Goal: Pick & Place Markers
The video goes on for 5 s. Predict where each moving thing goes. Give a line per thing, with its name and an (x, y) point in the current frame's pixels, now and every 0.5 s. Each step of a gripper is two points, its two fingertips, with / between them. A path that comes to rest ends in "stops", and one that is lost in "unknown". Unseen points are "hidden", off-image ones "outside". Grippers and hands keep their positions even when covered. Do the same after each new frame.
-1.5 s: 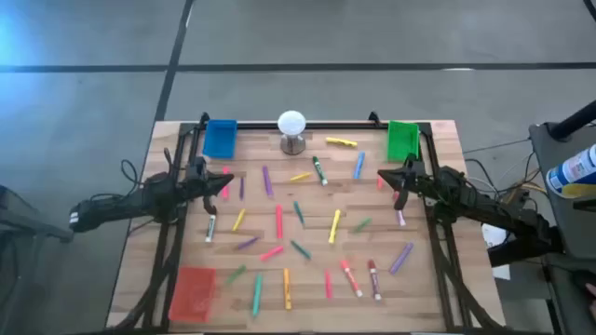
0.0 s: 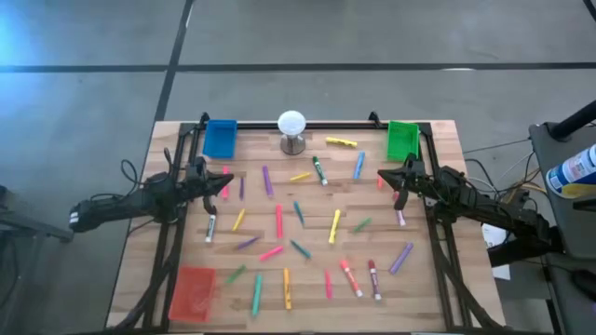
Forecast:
yellow marker: (334, 226) (334, 226) (334, 226) (334, 226) (334, 226) (334, 226) (334, 226) (334, 226) (334, 226) (338, 226) (359, 174)
robot's right gripper: (378, 172)/(378, 172) (378, 172)/(378, 172) (380, 168)/(380, 168) (370, 160)/(370, 160) (351, 173)/(351, 173) (327, 177)/(331, 175) (332, 189)/(339, 184) (335, 211)/(343, 209) (331, 217)/(339, 215) (332, 215)/(336, 214) (354, 159)/(357, 158)

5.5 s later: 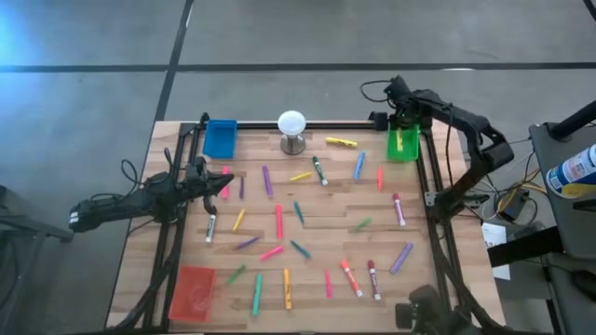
robot's left gripper: (236, 179)/(236, 179) (236, 179)/(236, 179) (236, 179)/(236, 179) (236, 179)/(236, 179) (236, 179)/(236, 179) (233, 173)/(233, 173) (237, 170)/(237, 170) (232, 185)/(232, 185) (220, 200)/(224, 201) (212, 210)/(216, 210) (212, 213)/(216, 213)
robot's right gripper: (394, 128)/(397, 128) (389, 134)/(392, 134) (388, 136)/(391, 135) (387, 132)/(393, 131) (364, 129)/(365, 129) (364, 137)/(364, 137) (364, 133)/(364, 133) (361, 138)/(361, 138) (360, 141)/(360, 141) stops

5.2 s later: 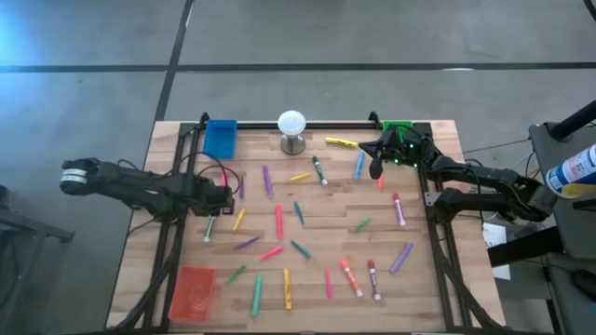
white marker with dark cap: (210, 224) (213, 223) (220, 221) (219, 221) (214, 220) (216, 176) (218, 141) stops
robot's left gripper: (211, 213)/(215, 213) (212, 213)/(216, 213) (216, 212)/(220, 212) (214, 213)/(220, 214) (214, 208)/(218, 209) (225, 162)/(228, 162) (221, 121)/(224, 121) (217, 129)/(220, 129) (215, 129)/(220, 130) (239, 144)/(241, 144) (247, 176)/(249, 177)

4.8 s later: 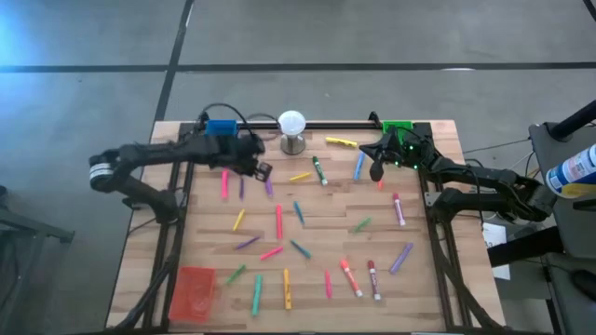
robot's left gripper: (255, 169)/(255, 169) (244, 181)/(249, 182) (236, 186)/(242, 186) (238, 186)/(244, 186) (236, 185)/(241, 186) (240, 179)/(242, 179) (240, 196)/(242, 196) (214, 250)/(216, 250) (198, 282)/(201, 282) (191, 291)/(194, 291) (191, 293)/(194, 294)

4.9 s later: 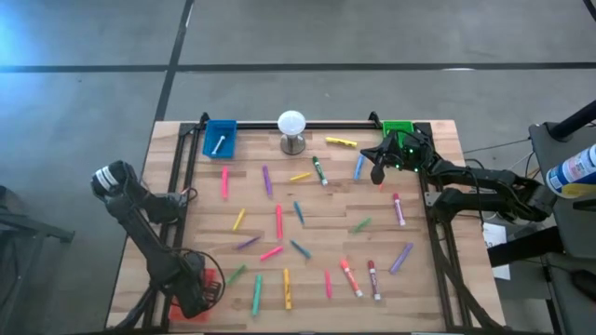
robot's left gripper: (191, 294)/(193, 295) (190, 293)/(194, 295) (172, 296)/(176, 298) (172, 297)/(175, 300) (193, 298)/(194, 299) (205, 297)/(205, 297) (217, 295)/(217, 295) (251, 247)/(251, 247) (272, 193)/(272, 193) (276, 180)/(276, 180) (277, 176)/(277, 176)

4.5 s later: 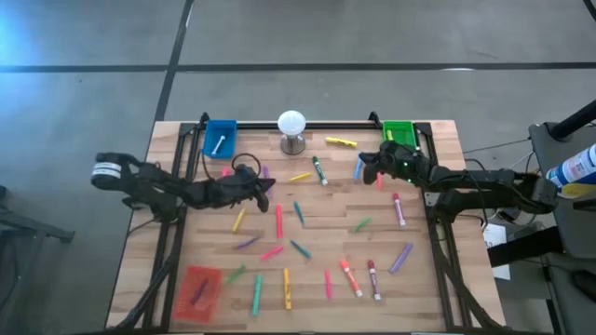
robot's right gripper: (359, 155)/(359, 154) (362, 155)/(369, 154) (352, 161)/(359, 161) (353, 167)/(358, 167) (362, 167)/(365, 167) (366, 165)/(375, 166) (362, 162)/(372, 164) (361, 165)/(371, 167) (357, 167)/(363, 167) (357, 170)/(361, 170) (358, 159)/(362, 158)

